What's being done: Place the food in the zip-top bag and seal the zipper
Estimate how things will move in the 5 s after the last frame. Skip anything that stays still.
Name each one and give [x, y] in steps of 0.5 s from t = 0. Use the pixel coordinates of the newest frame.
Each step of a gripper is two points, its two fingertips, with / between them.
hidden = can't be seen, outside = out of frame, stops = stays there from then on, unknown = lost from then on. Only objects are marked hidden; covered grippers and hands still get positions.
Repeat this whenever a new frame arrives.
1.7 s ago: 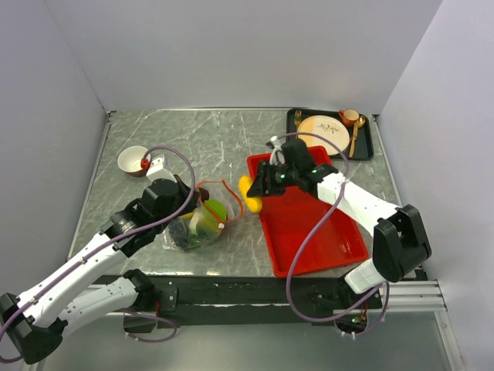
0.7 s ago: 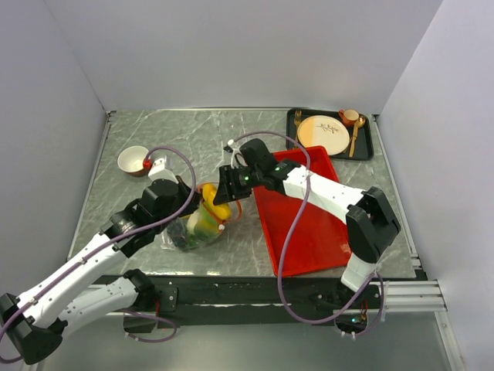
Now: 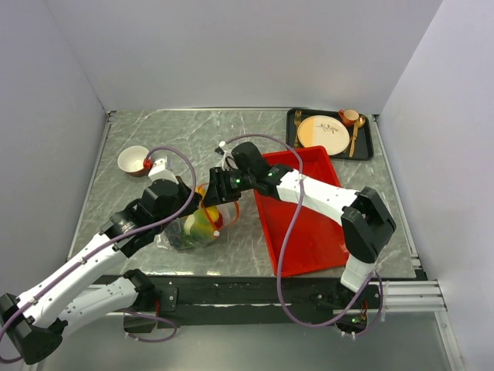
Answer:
yellow toy squash: [207, 205] [202, 202] [198, 200] [193, 201] [187, 204] [188, 211] [178, 215] [176, 216] [176, 216] [181, 214] [186, 212]
robot's left gripper: [200, 195]/[200, 195] [194, 195]/[194, 195] [189, 193]/[189, 193] [185, 192]/[186, 192] [185, 192]/[186, 192] [207, 196]/[208, 196] [193, 195]/[193, 195] [188, 196]/[188, 196] [195, 196]/[195, 196] [220, 198]/[220, 198] [211, 197]/[226, 195]
robot's right gripper: [202, 205]/[210, 204] [193, 207]/[205, 206] [201, 201]/[218, 196] [223, 202]/[238, 200] [231, 213]/[232, 213] [226, 193]/[226, 193] [228, 207]/[240, 206] [226, 215]/[234, 216] [227, 208]/[227, 208] [221, 196]/[221, 196] [223, 195]/[223, 195]

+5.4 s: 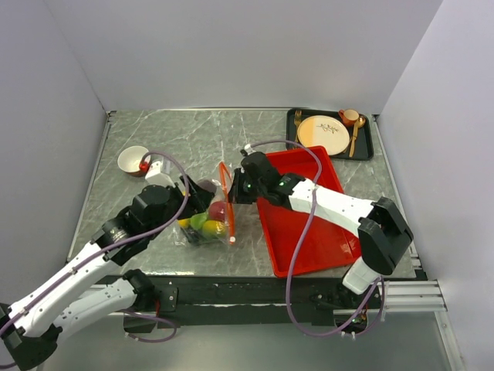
yellow toy squash: [185, 210] [190, 209] [184, 201] [175, 197] [176, 215] [180, 218] [183, 213] [184, 207] stops
clear zip-top bag with orange zipper and toy food: [205, 209] [203, 198] [196, 192] [188, 192] [198, 212] [204, 212] [205, 210] [205, 208] stops
robot's left gripper: [193, 199]/[212, 193] [187, 196]/[208, 188] [188, 188]/[188, 188] [160, 181]/[160, 181] [208, 198]/[208, 198] [222, 196]/[227, 195] [211, 200]/[234, 197] [198, 224]/[214, 216] [214, 236]/[225, 226] [219, 235]/[225, 228] [221, 231]/[222, 228]
robot's right gripper: [227, 199]/[227, 199] [217, 186]/[217, 186] [216, 187]/[216, 187] [189, 183]/[189, 183] [217, 205]/[217, 205] [230, 199]/[230, 199] stops

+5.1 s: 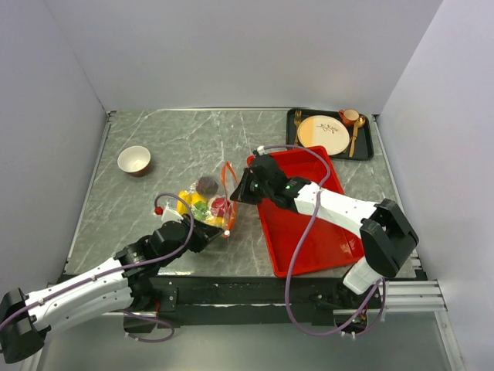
robot's right gripper: [232, 197]/[232, 197] [233, 196]/[233, 196] [236, 193]/[245, 195] [225, 224]/[232, 226] [220, 227]/[226, 229] [220, 227]/[224, 229] [219, 226]/[224, 228] [219, 220]/[223, 222] [220, 222]/[223, 223] stops

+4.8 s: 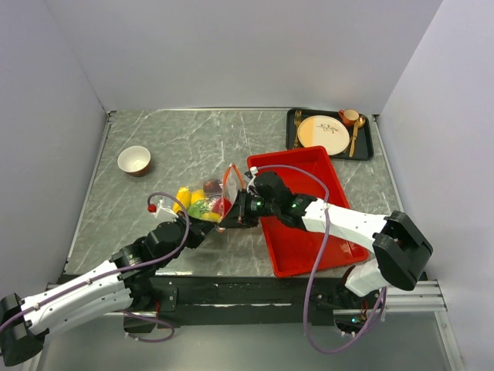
yellow toy squash: [181, 200] [181, 201] [182, 201] [183, 201] [183, 202] [185, 202] [186, 202] [188, 202] [189, 202] stops
clear zip-top bag with orange zipper and toy food: [207, 201] [207, 201] [207, 201] [209, 201] [210, 203] [211, 204] [211, 206] [212, 206] [213, 207] stops
robot's left gripper: [216, 223]/[216, 223] [215, 222]/[215, 222] [217, 223]/[217, 223] [219, 223]/[219, 223] [220, 228]/[220, 228] [222, 232]/[222, 232] [221, 233]/[221, 233] [220, 234]/[220, 234] [220, 234]/[220, 234] [218, 237]/[218, 237] [216, 239]/[216, 239]
robot's right gripper: [221, 225]/[221, 225] [221, 222]/[221, 222] [222, 221]/[222, 221] [224, 219]/[224, 219] [225, 218]/[225, 218] [229, 219]/[229, 219] [235, 213]/[235, 213] [240, 207]/[240, 207] [243, 202]/[243, 202] [248, 197]/[248, 197] [249, 192]/[249, 192]

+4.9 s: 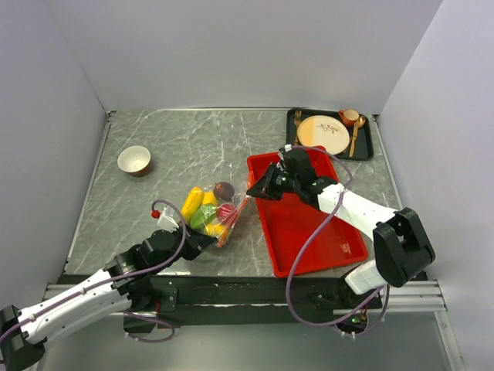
yellow toy squash: [192, 203] [192, 203] [192, 203] [193, 203] [193, 202] [195, 202] [198, 202] [197, 202] [189, 204] [175, 207] [181, 204]
clear zip-top bag with orange zipper and toy food: [215, 209] [216, 209] [216, 209] [217, 209] [218, 209] [222, 212] [225, 214] [224, 214] [211, 213] [190, 211] [196, 204]
robot's left gripper: [216, 239]/[216, 239] [216, 240]/[216, 240] [214, 240]/[214, 240] [213, 241]/[213, 241] [213, 241]/[213, 241] [203, 244]/[217, 234] [196, 227]/[215, 216] [198, 220]/[218, 209] [186, 215]/[205, 201] [157, 217]/[173, 199] [149, 222]/[163, 202]
robot's right gripper: [249, 192]/[249, 192] [252, 190]/[252, 190] [252, 184]/[252, 184] [257, 177]/[257, 177] [259, 174]/[259, 174] [263, 165]/[272, 172] [265, 184]/[276, 191] [247, 206]/[256, 210] [233, 197]/[233, 197] [201, 197]/[201, 197] [191, 192]/[191, 192]

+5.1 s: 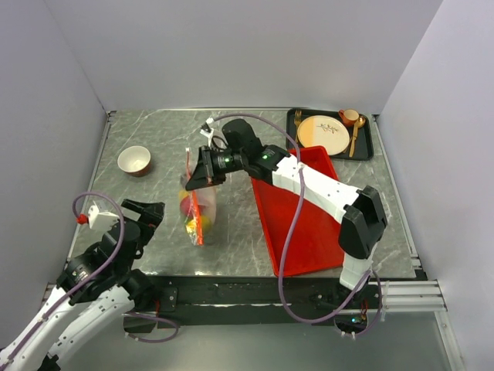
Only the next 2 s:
yellow toy squash: [184, 202] [170, 212] [183, 213] stops
clear zip-top bag with orange zipper and toy food: [198, 202] [189, 212] [210, 214] stops
robot's left gripper: [148, 224]/[161, 203] [145, 224]/[159, 203] [168, 215]/[190, 200] [187, 192]/[213, 187] [184, 167]/[213, 163]
robot's right gripper: [186, 188]/[186, 188] [199, 199]/[200, 200] [236, 184]/[252, 187] [288, 177]/[308, 183] [301, 173]/[324, 181]

